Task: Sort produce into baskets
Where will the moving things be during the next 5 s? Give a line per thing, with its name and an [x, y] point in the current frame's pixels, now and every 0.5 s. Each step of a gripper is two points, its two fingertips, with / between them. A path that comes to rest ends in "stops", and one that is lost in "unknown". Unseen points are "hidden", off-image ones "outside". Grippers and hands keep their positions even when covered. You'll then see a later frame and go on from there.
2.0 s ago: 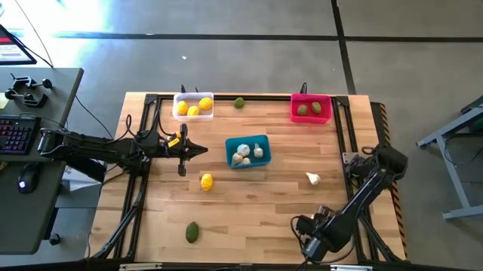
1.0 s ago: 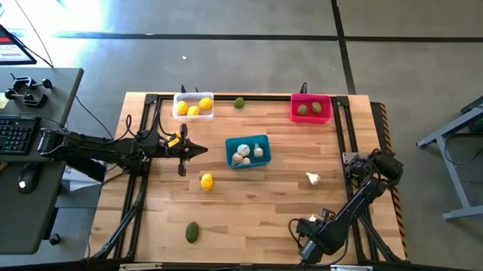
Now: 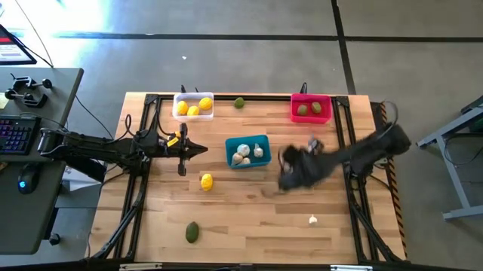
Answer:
yellow lemon: [207, 181] [207, 181] [207, 181] [207, 181] [207, 181] hidden hidden hidden hidden hidden [194, 103]
robot's left gripper: [208, 149]/[208, 149] [208, 150]/[208, 150] [208, 157]/[208, 157] [206, 165]/[206, 167] [211, 177]/[207, 186] [211, 179]/[201, 186] [209, 179]/[204, 183] [197, 124]/[199, 130] [188, 101]/[191, 106] [189, 94]/[194, 102] [196, 91]/[203, 99]
robot's right gripper: [294, 154]/[295, 152] [300, 104]/[302, 103] [300, 97]/[302, 96] [291, 97]/[300, 90] [282, 103]/[291, 93] [280, 107]/[288, 96] [280, 109]/[288, 98] [278, 114]/[278, 114] [276, 116]/[276, 116] [276, 117]/[277, 117] [284, 128]/[284, 128]

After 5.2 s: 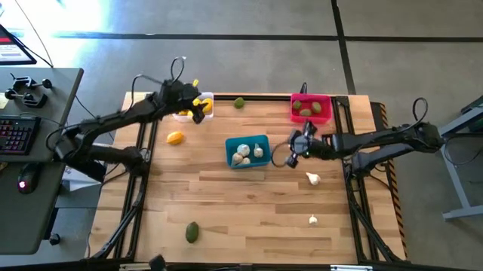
white garlic bulb: [313, 178] hidden hidden hidden hidden [256, 145] hidden hidden hidden [260, 145] [260, 145]
robot's left gripper: [201, 95]/[207, 103] [211, 116]/[214, 126] [213, 123]/[215, 133] [213, 123]/[215, 134] [213, 124]/[215, 134] [213, 124]/[215, 134] [212, 125]/[215, 135] [212, 140]/[212, 148] [205, 189]/[204, 191] [194, 220]/[191, 224] [196, 231]/[187, 238]
robot's right gripper: [286, 141]/[286, 141] [310, 171]/[311, 170] [311, 183]/[318, 172] [313, 186]/[319, 176] [291, 182]/[294, 178] [259, 151]/[261, 147] [256, 150]/[260, 143] [257, 145]/[259, 142] [263, 157]/[263, 157] [263, 167]/[263, 167] [263, 169]/[263, 169]

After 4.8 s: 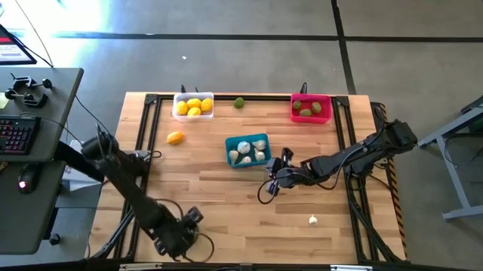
robot's left gripper: [195, 231]/[187, 238] [199, 228]/[189, 233] [204, 220]/[196, 225] [208, 213]/[204, 216] [214, 212]/[212, 215] [216, 210]/[209, 217] [213, 203]/[205, 213] [221, 206]/[217, 213] [236, 202]/[233, 209] [238, 200]/[235, 206] [240, 200]/[236, 206]
robot's right gripper: [263, 168]/[263, 168] [263, 169]/[263, 169] [263, 169]/[263, 169] [263, 170]/[263, 170] [266, 179]/[266, 179] [265, 178]/[265, 178] [266, 178]/[266, 178] [261, 181]/[261, 181] [255, 201]/[254, 189] [250, 208]/[248, 192] [248, 207]/[243, 192]

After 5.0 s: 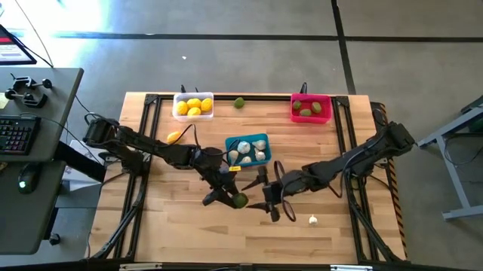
orange-yellow lemon: [175, 138] [175, 138] [175, 138] [175, 138] [175, 138] hidden hidden hidden [175, 138] [175, 138] [185, 127]
robot's left gripper: [240, 200]/[236, 206] [242, 199]/[238, 205] [243, 195]/[239, 204] [245, 175]/[241, 188] [238, 156]/[237, 168] [220, 140]/[221, 146] [207, 141]/[208, 143] [188, 135]/[191, 141] [183, 133]/[188, 143] [175, 132]/[178, 142] [175, 131]/[177, 140]
robot's right gripper: [248, 207]/[243, 192] [244, 209]/[240, 194] [244, 205]/[241, 196] [256, 177]/[255, 167] [287, 114]/[293, 108] [302, 97]/[308, 93] [305, 102]/[312, 99] [302, 99]/[314, 93] [299, 101]/[311, 93] stops

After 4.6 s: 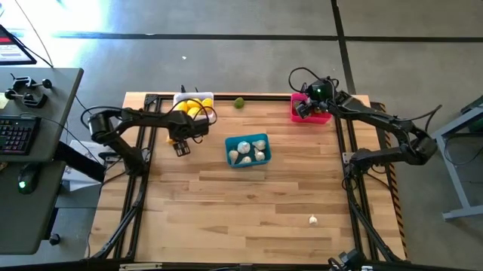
orange-yellow lemon: [175, 138] [188, 124] [201, 110] [206, 107] [205, 110] stops
small white garlic bulb: [313, 221] [313, 221] [313, 221] [313, 221] [313, 221] [313, 221] [313, 221] [313, 221] hidden hidden [272, 193]
robot's left gripper: [174, 131]/[177, 142] [175, 132]/[177, 138] [182, 117]/[185, 124] [202, 102]/[205, 108] [202, 101]/[208, 111] [213, 99]/[218, 107] [216, 118]/[219, 127] [215, 129]/[217, 138] [215, 129]/[217, 138] [213, 129]/[215, 138] [210, 130]/[211, 134]
robot's right gripper: [300, 102]/[311, 94] [298, 103]/[310, 95] [295, 104]/[307, 95] [293, 103]/[305, 94] [291, 105]/[302, 96] [284, 121]/[286, 120] [286, 159]/[286, 159] [303, 197]/[304, 195] [312, 224]/[315, 213] [312, 223]/[313, 217] [275, 196]/[276, 194]

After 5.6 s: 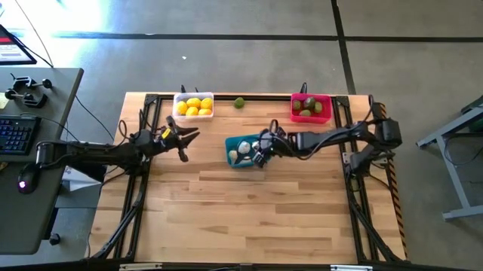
robot's right gripper: [256, 147]/[257, 146] [255, 148]/[259, 142] [241, 129]/[247, 122] [236, 108]/[243, 102] [235, 102]/[242, 97] [239, 104]/[245, 101] [248, 103]/[249, 102] [247, 104]/[249, 101] [246, 112]/[252, 104] [247, 112]/[250, 108] [258, 95]/[258, 95]

